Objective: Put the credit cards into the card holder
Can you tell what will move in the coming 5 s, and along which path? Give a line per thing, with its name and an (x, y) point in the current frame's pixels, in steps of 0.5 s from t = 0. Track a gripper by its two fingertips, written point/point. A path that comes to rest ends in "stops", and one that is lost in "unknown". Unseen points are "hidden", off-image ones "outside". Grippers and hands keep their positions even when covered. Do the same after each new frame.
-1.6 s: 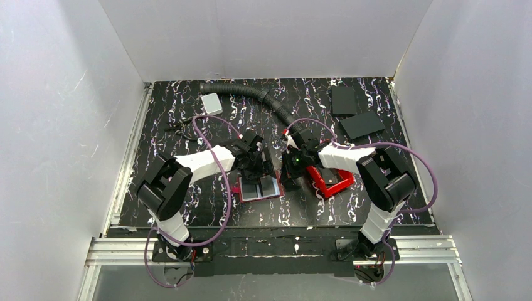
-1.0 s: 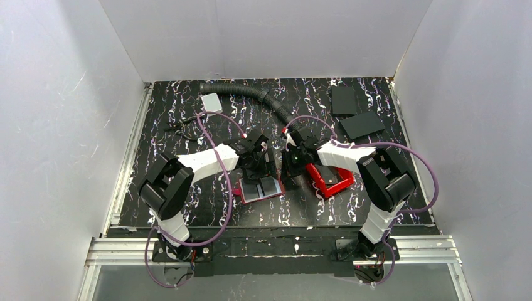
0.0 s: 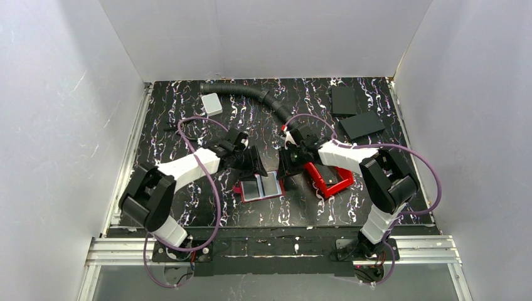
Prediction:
robot's left gripper: (257, 179)/(266, 175) (264, 186)/(273, 183) (248, 177)/(266, 172) (228, 193)/(246, 190) (232, 196)/(244, 194) (236, 199)/(242, 197) (240, 198)/(242, 197) (233, 196)/(245, 193) (229, 193)/(239, 192) (236, 184)/(237, 183) (263, 179)/(264, 179)
robot's right gripper: (277, 177)/(279, 177) (275, 179)/(276, 179) (281, 179)/(289, 178) (275, 184)/(282, 182) (279, 186)/(292, 183) (269, 186)/(281, 186) (258, 182)/(268, 185) (268, 185)/(281, 184) (271, 190)/(282, 189) (268, 189)/(278, 187) (272, 187)/(283, 186)

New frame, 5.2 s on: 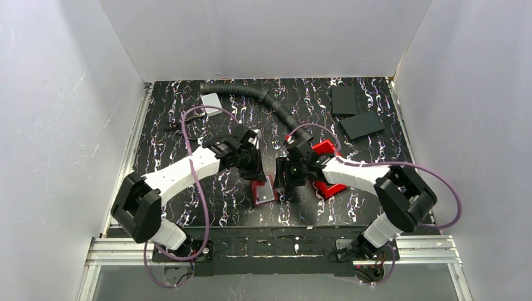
robot's left gripper: (264, 180)/(265, 180) (278, 180)/(279, 179) (270, 181)/(286, 179) (245, 175)/(266, 174) (251, 190)/(255, 190) (260, 192)/(261, 191) (261, 192)/(263, 192) (262, 193)/(263, 192) (247, 189)/(260, 185) (252, 196)/(263, 187) (258, 190)/(261, 187)
robot's right gripper: (274, 186)/(285, 185) (287, 182)/(300, 180) (287, 180)/(301, 178) (266, 187)/(280, 189) (262, 181)/(273, 189) (268, 180)/(277, 188) (270, 182)/(278, 185) (272, 193)/(276, 193) stops

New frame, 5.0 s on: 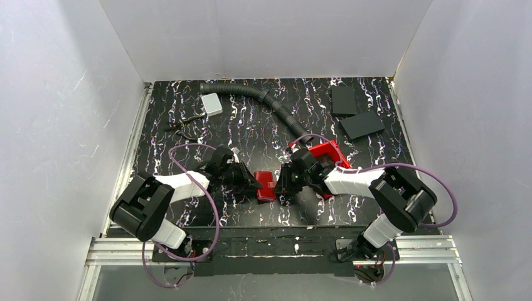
red card holder: (265, 186) (260, 183) (255, 179) (254, 180) hidden hidden hidden (257, 189) (259, 189) (257, 194) (256, 198)
robot's left gripper: (260, 187)/(261, 186) (254, 179)/(255, 178) (250, 183)/(252, 182) (251, 184)/(252, 182) (226, 177)/(245, 166) (217, 194)/(233, 187) (230, 210)/(239, 205) (238, 206)/(245, 201) (243, 209)/(248, 206) (246, 209)/(250, 205) (241, 209)/(245, 207)
robot's right gripper: (274, 190)/(277, 190) (256, 200)/(269, 185) (253, 200)/(263, 185) (257, 187)/(259, 184) (268, 186)/(270, 185) (255, 191)/(257, 191) (259, 190)/(268, 190) (265, 190)/(282, 185) (260, 182)/(265, 179) (263, 193)/(265, 192) (253, 181)/(262, 178)

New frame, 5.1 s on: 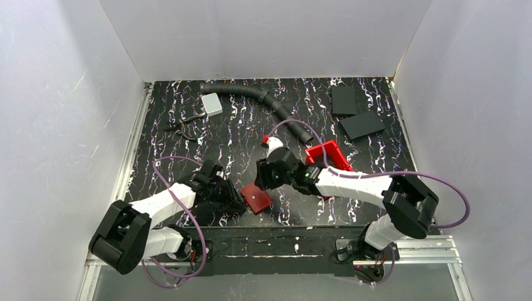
robot's left gripper: (241, 209)/(245, 207) (241, 209)/(245, 207) (241, 209)/(245, 207) (241, 209)/(245, 207) (241, 186)/(244, 184) (242, 186)/(245, 184) (243, 186)/(246, 184) (249, 190)/(250, 189) stops
robot's right gripper: (255, 182)/(264, 179) (246, 196)/(253, 194) (241, 197)/(244, 196) (246, 197)/(246, 197) (246, 198)/(247, 198) (246, 197)/(246, 197) (246, 197)/(246, 197) (248, 196)/(248, 196) (253, 193)/(253, 193) stops

